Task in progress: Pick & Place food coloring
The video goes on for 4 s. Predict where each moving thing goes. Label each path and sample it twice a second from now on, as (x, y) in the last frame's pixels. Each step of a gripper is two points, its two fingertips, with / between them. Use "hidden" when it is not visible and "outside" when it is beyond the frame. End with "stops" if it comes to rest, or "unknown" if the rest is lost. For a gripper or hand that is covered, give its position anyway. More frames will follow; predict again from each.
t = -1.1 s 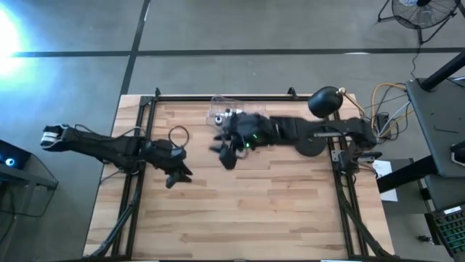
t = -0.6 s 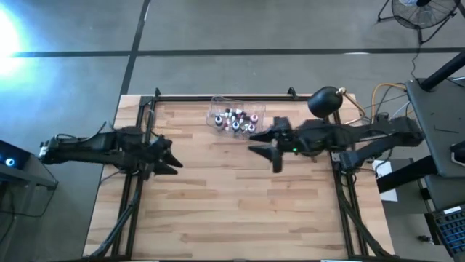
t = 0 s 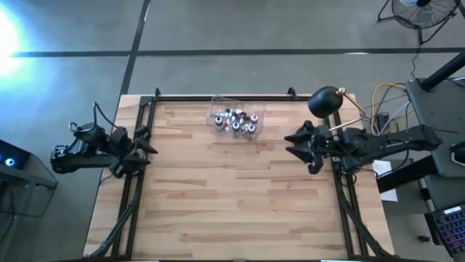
robot's left gripper: (162, 153)/(157, 161) (160, 154)/(155, 161) (168, 161)/(164, 167) (180, 167)/(178, 172) (183, 161)/(179, 167) stops
robot's right gripper: (285, 147)/(283, 138) (302, 147)/(300, 139) (295, 156)/(294, 148) stops

